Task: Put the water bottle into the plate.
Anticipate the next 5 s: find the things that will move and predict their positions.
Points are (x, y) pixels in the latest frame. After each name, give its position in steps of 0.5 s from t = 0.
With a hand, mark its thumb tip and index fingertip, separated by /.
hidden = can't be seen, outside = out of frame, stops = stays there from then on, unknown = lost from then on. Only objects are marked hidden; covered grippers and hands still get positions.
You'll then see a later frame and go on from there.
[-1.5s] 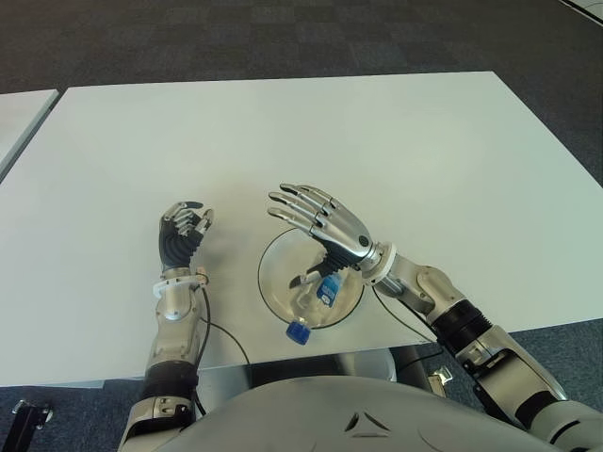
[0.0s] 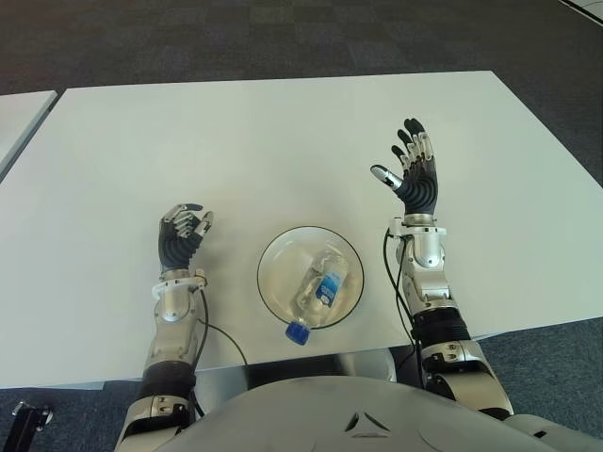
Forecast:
right robot hand: (372, 169)/(413, 120) (370, 177)/(402, 137) (366, 187)/(396, 152) (366, 193)/(396, 163) (367, 193)/(397, 170) (373, 186)/(390, 172) (365, 189)/(377, 174) (360, 195)/(367, 181) (358, 199)/(363, 186) stops

